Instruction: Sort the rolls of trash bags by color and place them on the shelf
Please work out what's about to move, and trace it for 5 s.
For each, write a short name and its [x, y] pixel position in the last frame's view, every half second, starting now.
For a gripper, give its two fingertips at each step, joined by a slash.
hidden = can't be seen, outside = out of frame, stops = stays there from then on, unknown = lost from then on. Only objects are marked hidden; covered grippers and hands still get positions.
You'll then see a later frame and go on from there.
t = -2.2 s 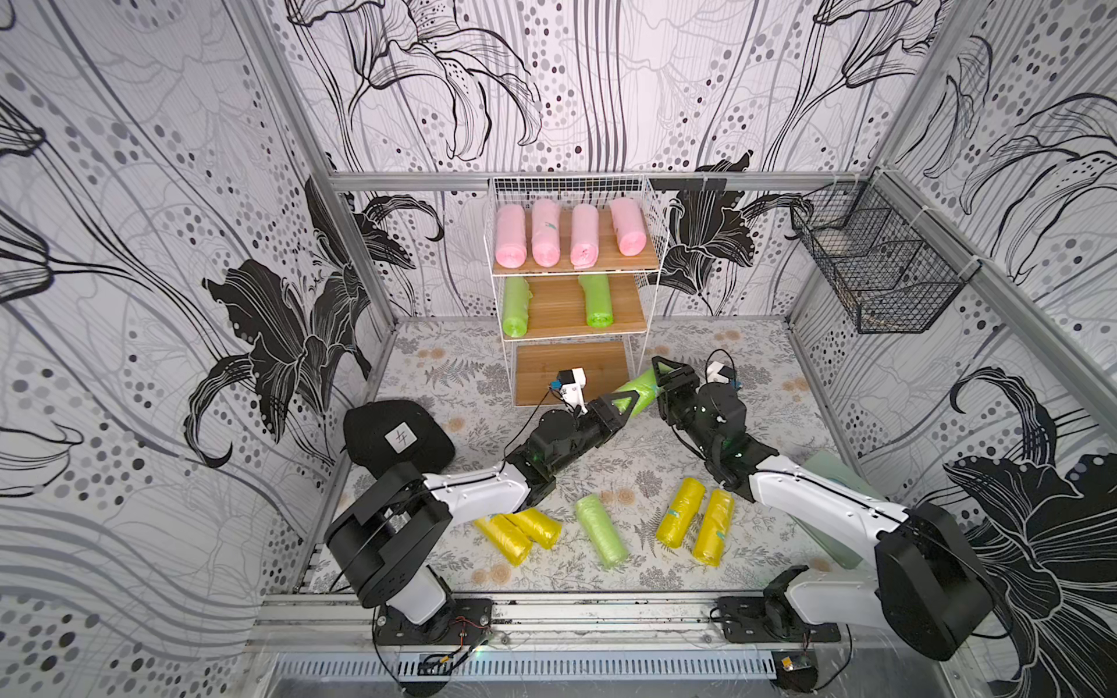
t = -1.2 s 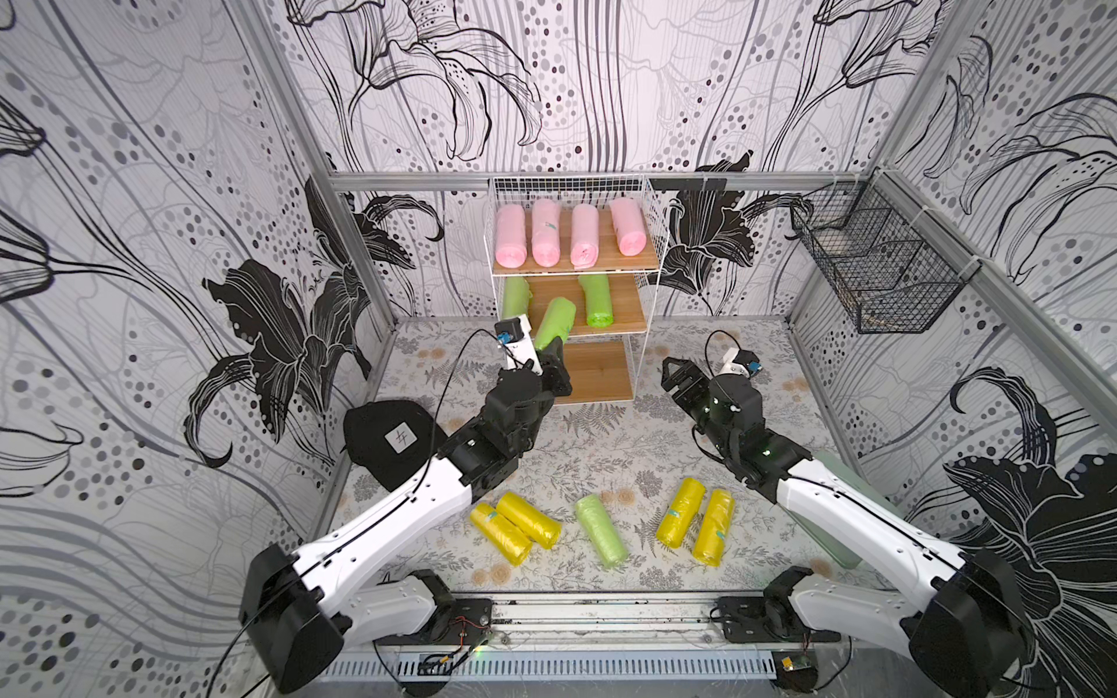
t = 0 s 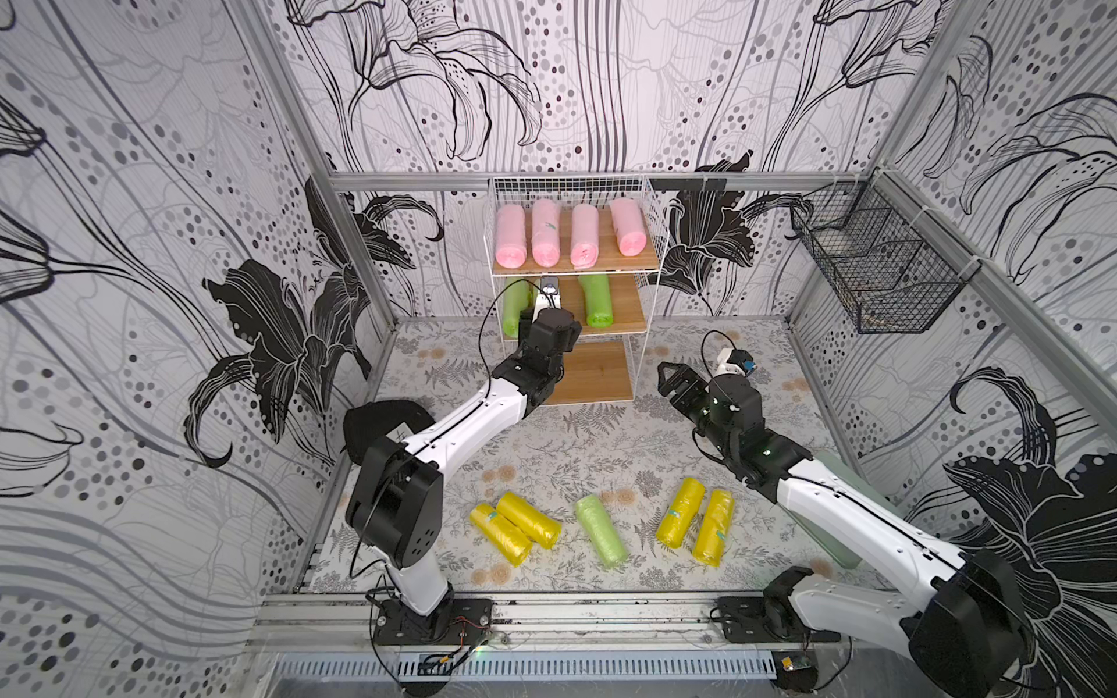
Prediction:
pale green trash bag roll: [600, 529] [600, 529] [600, 529] [600, 529] [602, 525] [607, 505] [613, 439] [620, 373] [616, 368] [597, 368] [574, 325]
left gripper: [534, 312]/[557, 314] [527, 318]/[558, 320] [535, 365]/[560, 366] [516, 388]/[533, 399] [502, 396]/[516, 414] [515, 393]/[529, 410] [548, 387]/[565, 398] [581, 380]/[600, 387] [592, 368]/[607, 375] [585, 365]/[599, 373] [560, 339]/[579, 342]
right gripper: [660, 363]/[660, 387] [658, 366]/[660, 390] [626, 413]/[626, 438] [596, 484]/[615, 488] [583, 525]/[615, 514] [592, 504]/[621, 496] [605, 430]/[626, 437] [618, 356]/[632, 379] [616, 349]/[630, 373] [620, 340]/[630, 370] [649, 340]/[651, 370]

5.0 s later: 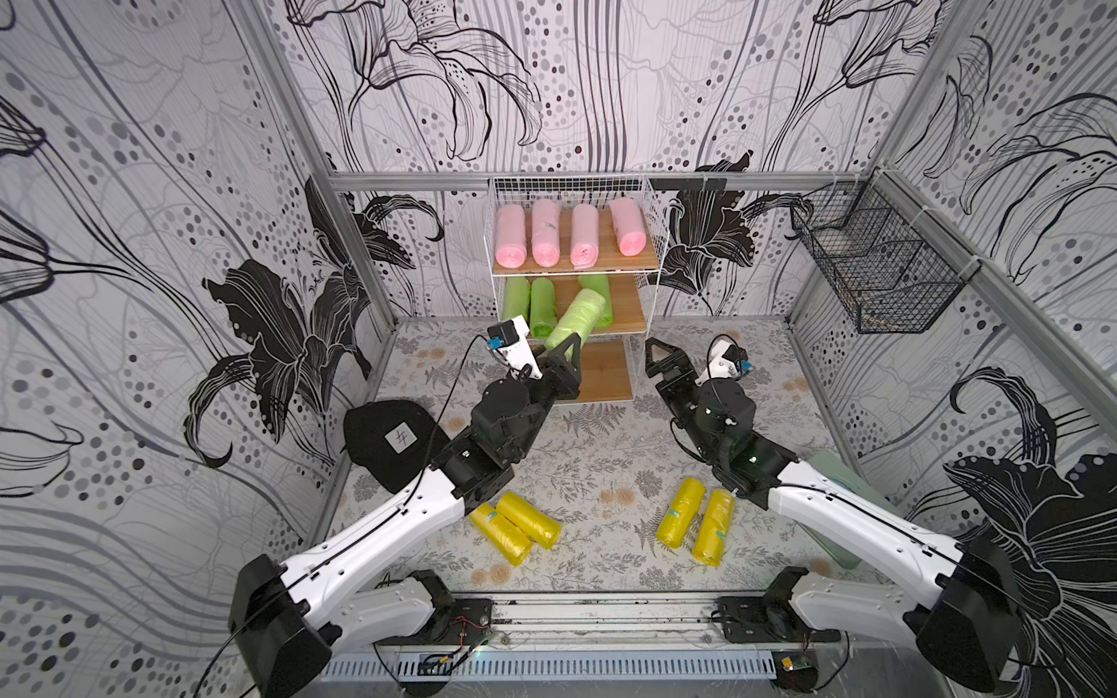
left gripper: [560, 339]/[579, 342] [561, 330]/[581, 333] [562, 322]/[582, 325] [561, 315]/[584, 316] [560, 310]/[585, 312] [557, 317]/[590, 319] [553, 325]/[587, 326] [552, 343]/[580, 343] [540, 384]/[561, 388] [551, 403]/[567, 417] [557, 403]/[573, 417]
right gripper: [649, 340]/[651, 370] [654, 346]/[656, 375] [659, 351]/[662, 379] [661, 355]/[664, 383] [661, 358]/[663, 384] [658, 359]/[662, 386] [656, 362]/[660, 388] [646, 374]/[650, 399] [660, 440]/[659, 465] [678, 484]/[686, 507] [697, 510]/[730, 517]

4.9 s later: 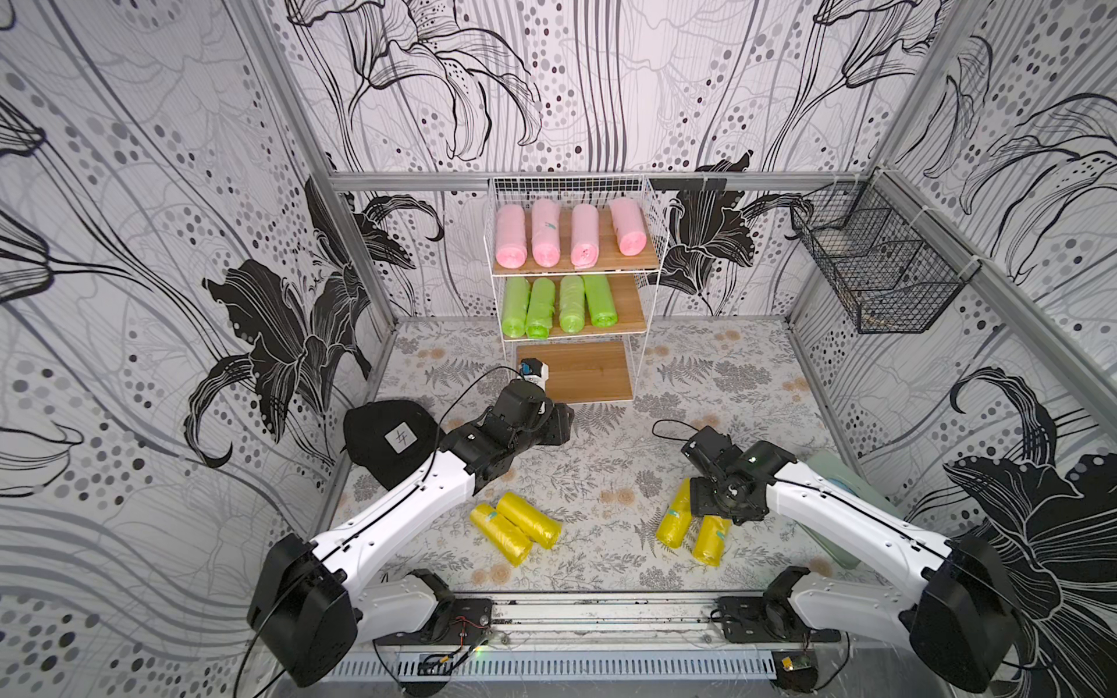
yellow trash bag roll: [714, 527] [714, 527] [726, 525] [712, 460] [662, 424] [634, 411] [624, 406] [607, 402] [577, 396] [541, 386] [532, 379]
left gripper: [557, 403]/[572, 417] [558, 403]/[574, 417] [560, 403]/[576, 417] [566, 404]/[583, 414] [583, 404]/[601, 410] [600, 402]/[615, 409] [603, 400]/[616, 408] [592, 398]/[605, 407] [563, 394]/[577, 402] [531, 387]/[549, 391] [523, 381]/[543, 383]
right gripper: [696, 510]/[730, 517] [702, 513]/[731, 520] [716, 510]/[743, 518] [706, 441]/[727, 458] [663, 403]/[678, 426] [638, 391]/[650, 414] [631, 382]/[644, 406] [632, 373]/[642, 398] [643, 367]/[647, 392] [654, 374]/[656, 396] [656, 378]/[658, 400]

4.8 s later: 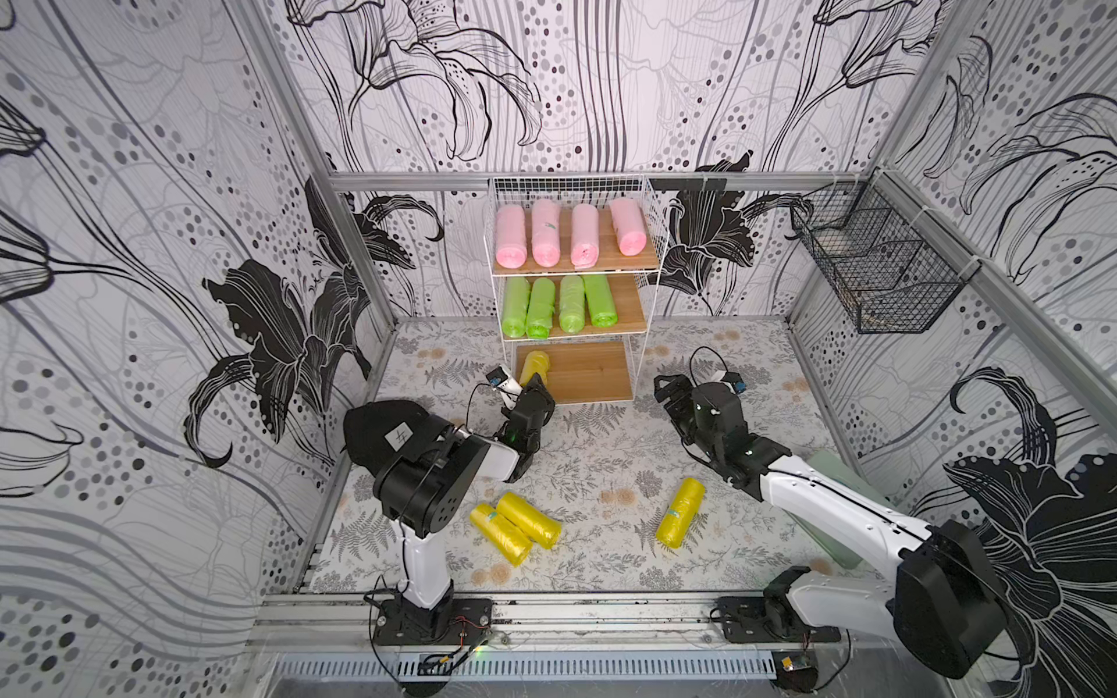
yellow trash bag roll: [681, 511] [681, 511] [681, 511] [681, 511] [681, 511] [681, 511] [681, 511] [681, 511] [680, 506] [677, 487] [656, 456]
left gripper: [524, 382]/[543, 384] [522, 380]/[543, 380] [523, 377]/[547, 379] [524, 383]/[548, 386] [526, 393]/[549, 396] [524, 388]/[547, 393] [525, 386]/[548, 393] [549, 395]/[568, 402] [560, 396]/[579, 403] [560, 396]/[579, 403] [564, 404]/[585, 413]
right gripper: [656, 377]/[658, 400] [656, 379]/[658, 401] [655, 379]/[658, 401] [654, 381]/[658, 403] [654, 383]/[658, 406] [653, 384]/[658, 407] [657, 399]/[659, 422] [676, 452]/[680, 477] [675, 488]/[698, 507] [673, 467]/[692, 489] [655, 435]/[672, 457]

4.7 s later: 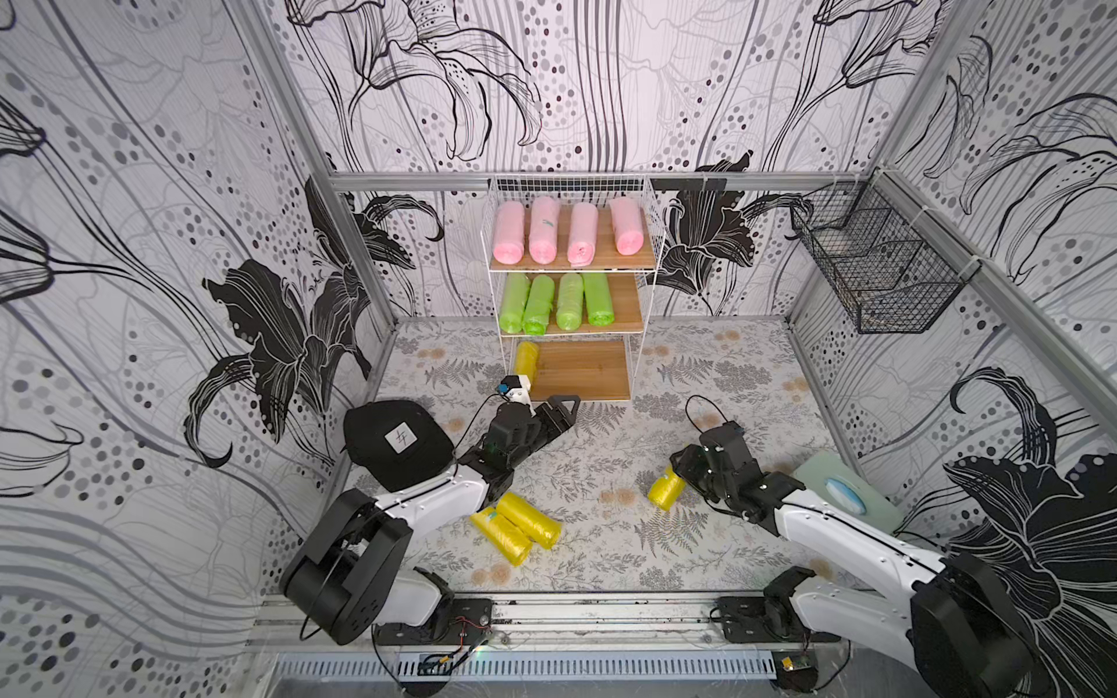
yellow trash bag roll: [675, 480] [644, 440] [623, 415] [619, 414] [606, 417] [591, 411] [572, 401] [560, 373] [552, 376] stops
left gripper: [560, 396]/[579, 403] [567, 409]/[588, 419] [575, 415]/[596, 426] [590, 415]/[609, 422] [597, 414]/[611, 422] [583, 411]/[597, 419] [561, 407]/[577, 414] [550, 384]/[569, 387] [543, 381]/[562, 384] [537, 383]/[557, 384] [535, 375]/[557, 377]
right gripper: [672, 459]/[689, 482] [644, 420]/[660, 441] [625, 394]/[640, 415] [621, 392]/[636, 413] [616, 389]/[632, 412] [620, 382]/[636, 407] [632, 373]/[642, 397] [644, 384]/[653, 407] stops

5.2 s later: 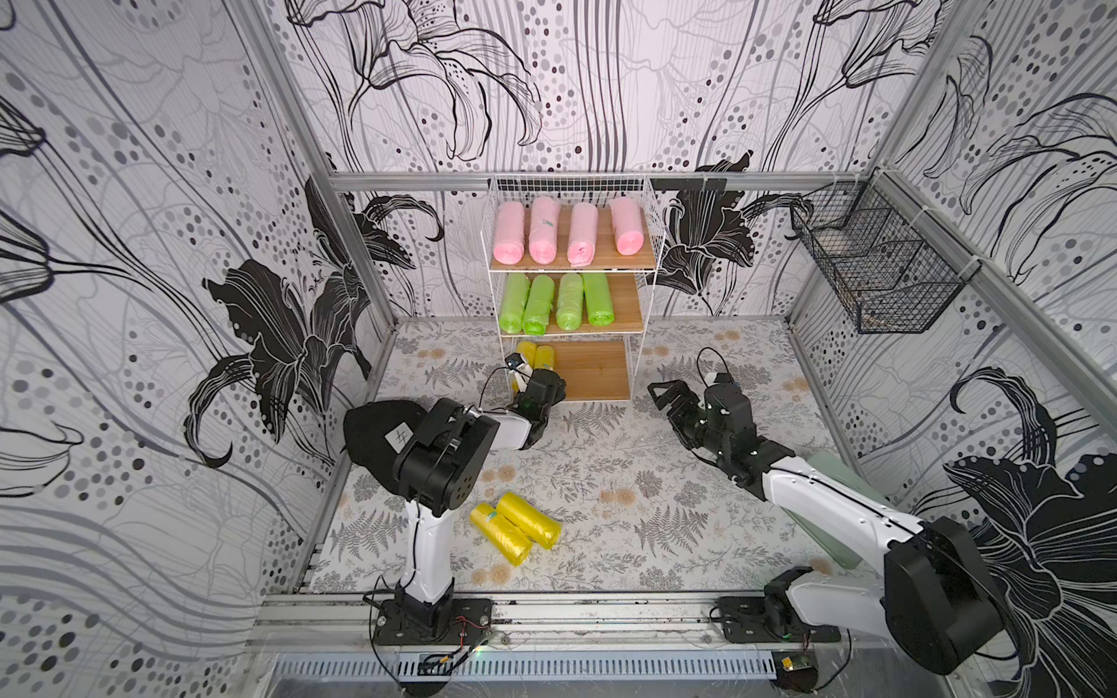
yellow trash bag roll: [529, 520] [529, 520] [529, 520] [529, 520] [528, 520] [527, 520] [532, 517] [566, 468] [582, 423] [576, 401] [569, 379]
left gripper: [532, 370]/[558, 373] [533, 375]/[560, 379] [537, 385]/[561, 390] [523, 395]/[542, 406] [498, 396]/[516, 415] stops
right gripper: [648, 384]/[656, 407] [649, 387]/[656, 410] [640, 397]/[649, 421] [596, 466]/[611, 474] [549, 542]/[568, 526] [535, 540]/[551, 522] [538, 533]/[550, 517] [565, 483]/[582, 471] [576, 437]/[596, 429] [568, 411]/[588, 406] [559, 385]/[580, 383]

